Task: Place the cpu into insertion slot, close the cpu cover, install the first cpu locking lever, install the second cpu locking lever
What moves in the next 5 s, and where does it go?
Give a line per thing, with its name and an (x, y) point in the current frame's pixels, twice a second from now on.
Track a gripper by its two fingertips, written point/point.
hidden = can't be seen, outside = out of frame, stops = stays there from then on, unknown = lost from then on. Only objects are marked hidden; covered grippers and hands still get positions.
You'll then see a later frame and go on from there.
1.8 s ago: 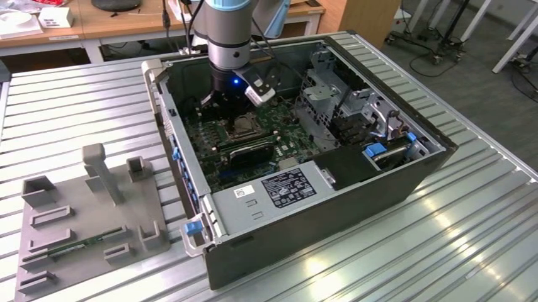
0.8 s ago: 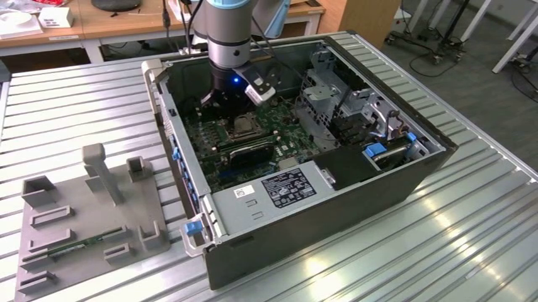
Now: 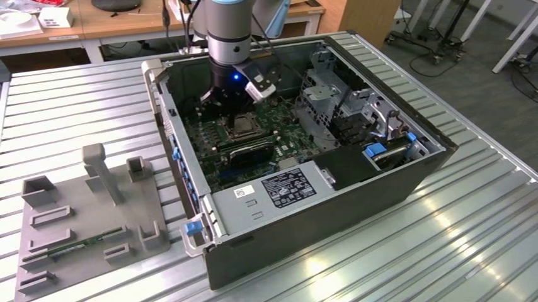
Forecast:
gripper: (232, 128)/(232, 128) (232, 126)/(232, 126) (232, 122)/(232, 122) (233, 122)/(232, 122) (237, 121)/(237, 121) (241, 119)/(241, 119) stops

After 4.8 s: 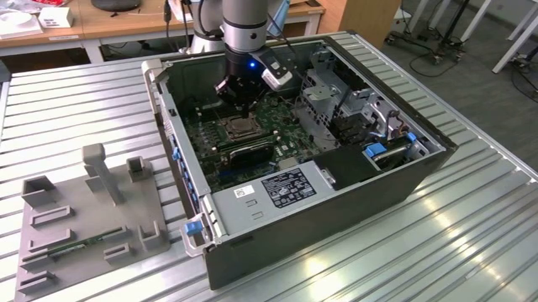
gripper: (246, 118)/(245, 118) (244, 119)/(244, 119) (240, 120)/(240, 120) (239, 120)/(239, 120) (239, 120)/(239, 120) (239, 117)/(239, 117) (239, 114)/(239, 114) (238, 114)/(237, 114) (232, 116)/(232, 116) (226, 118)/(226, 118) (220, 119)/(220, 119)

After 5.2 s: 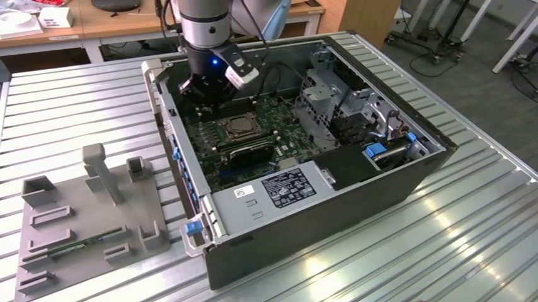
gripper: (218, 120)/(218, 120) (214, 121)/(213, 121) (213, 121)/(212, 122) (213, 120)/(213, 120) (214, 117)/(213, 117) (212, 115)/(212, 116) (211, 114)/(211, 115) (210, 114)/(209, 114) stops

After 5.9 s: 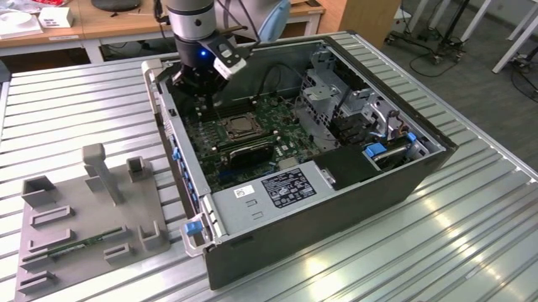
metal CPU locking lever: (217, 112) (219, 110) (227, 109) (233, 109) stops
gripper: (212, 109)/(211, 110) (215, 109)/(215, 109) (220, 108)/(219, 108) (220, 108)/(220, 108) (220, 108)/(220, 108) (221, 107)/(221, 107) (224, 107)/(224, 107) (227, 107)/(227, 107) (232, 106)/(232, 106) stops

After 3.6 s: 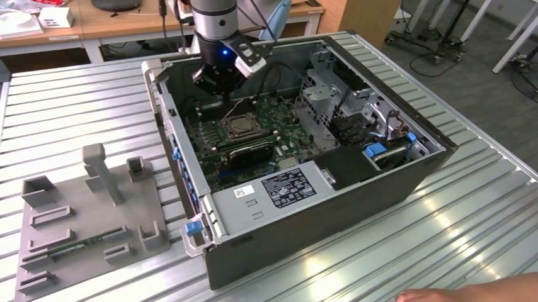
gripper: (228, 107)/(227, 107) (232, 106)/(232, 106) (232, 105)/(231, 105) (232, 105)/(232, 105) (233, 106)/(233, 106) (233, 107)/(233, 108) (234, 108)/(233, 108) (235, 109)/(235, 109) stops

